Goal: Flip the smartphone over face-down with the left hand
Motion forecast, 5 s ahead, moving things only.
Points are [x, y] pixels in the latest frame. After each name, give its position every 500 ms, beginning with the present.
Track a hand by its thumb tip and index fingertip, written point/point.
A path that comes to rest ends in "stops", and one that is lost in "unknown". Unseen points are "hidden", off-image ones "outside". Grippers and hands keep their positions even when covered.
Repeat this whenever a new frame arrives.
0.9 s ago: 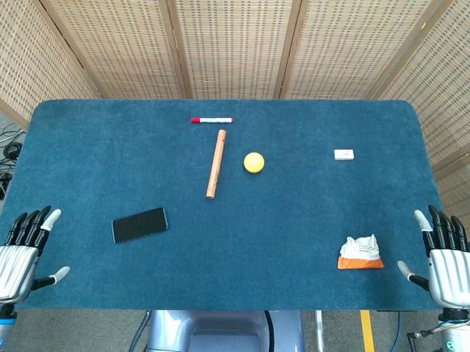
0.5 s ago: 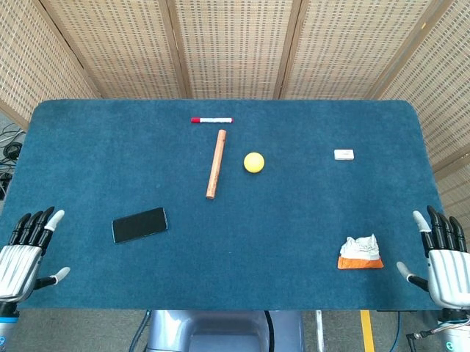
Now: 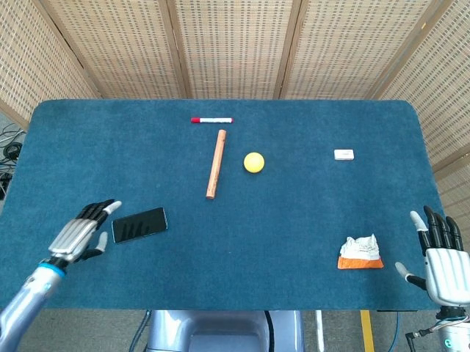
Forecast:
light blue smartphone with black screen: [140, 225] [140, 225] [141, 229] [142, 231] [142, 231] [142, 231] [142, 231] [142, 231] [142, 230] [142, 221] [140, 208]
left robot hand: [105, 233]/[120, 202] [137, 224]/[150, 197] [156, 235]/[170, 209] [166, 252]/[180, 212] [149, 252]/[158, 208] [137, 247]/[146, 212] [141, 248]/[151, 217] [143, 245]/[151, 215] [144, 242]/[151, 216] [140, 229]/[150, 212] [137, 210]/[146, 192]

